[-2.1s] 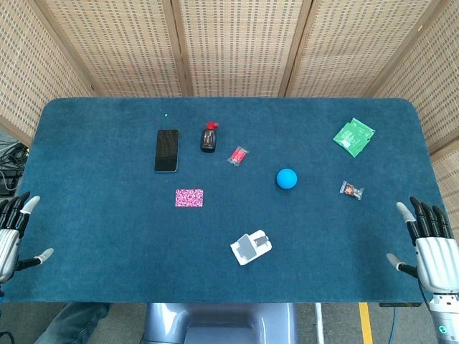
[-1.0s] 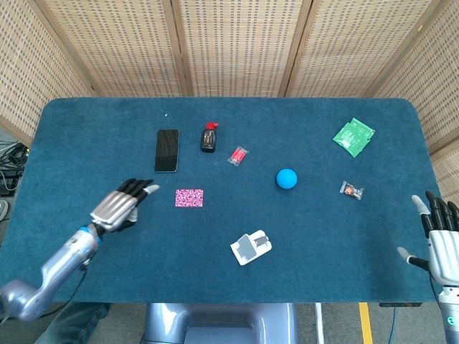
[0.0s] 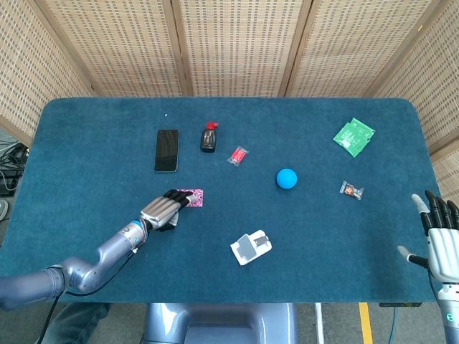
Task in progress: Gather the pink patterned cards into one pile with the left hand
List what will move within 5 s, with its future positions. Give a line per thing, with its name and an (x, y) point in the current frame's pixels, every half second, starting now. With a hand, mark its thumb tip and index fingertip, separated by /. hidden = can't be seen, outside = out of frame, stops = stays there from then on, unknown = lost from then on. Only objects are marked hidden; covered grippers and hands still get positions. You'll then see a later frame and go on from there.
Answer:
pink patterned card: (189, 198) (191, 208) (191, 224) (189, 230) stops
pink patterned card: (189, 198) (189, 199) (189, 199) (189, 199) (189, 199) (168, 196) (143, 191) stops
left robot hand: (177, 214)/(196, 198) (176, 233)/(197, 218) (176, 239)/(199, 226) (180, 222)/(203, 206) (184, 219)/(204, 204) (165, 213)/(184, 198) (149, 207)/(162, 184) (168, 208)/(176, 181) (183, 207)/(189, 186) stops

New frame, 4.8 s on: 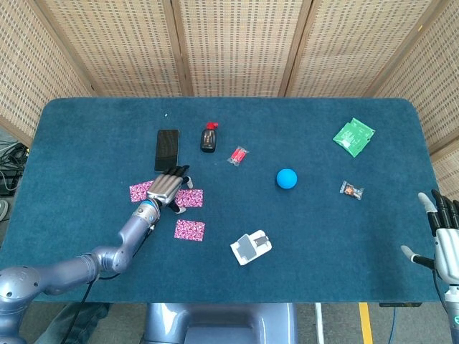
pink patterned card: (189, 198) (189, 198) (188, 198) (187, 196) (164, 183) (145, 188) stops
left robot hand: (185, 209)/(191, 187) (185, 209)/(190, 188) (184, 208)/(189, 188) (183, 205)/(188, 187) (162, 194)/(164, 174) (144, 199)/(145, 180) (139, 202)/(139, 182) (138, 202)/(137, 183) (139, 201)/(138, 183) (138, 201)/(138, 180) (153, 205)/(157, 181)

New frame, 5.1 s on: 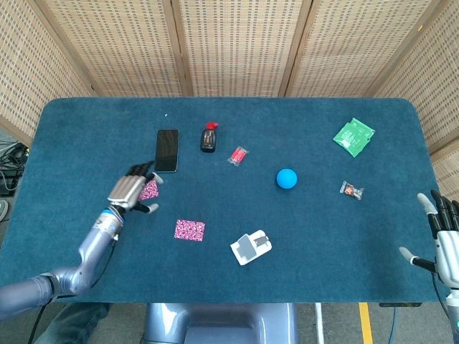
pink patterned card: (189, 230) (189, 230) (189, 230) (189, 230) (189, 230) (189, 231) (189, 231) (187, 225) (153, 202) (129, 191) (136, 191)
left robot hand: (157, 206)/(162, 182) (182, 237)/(192, 214) (187, 240)/(197, 217) (188, 241)/(197, 218) (188, 242)/(197, 220) (187, 243)/(195, 221) (187, 242)/(195, 221) (185, 236)/(193, 214) (154, 213)/(157, 192) (132, 202)/(131, 182) (138, 201)/(138, 182)

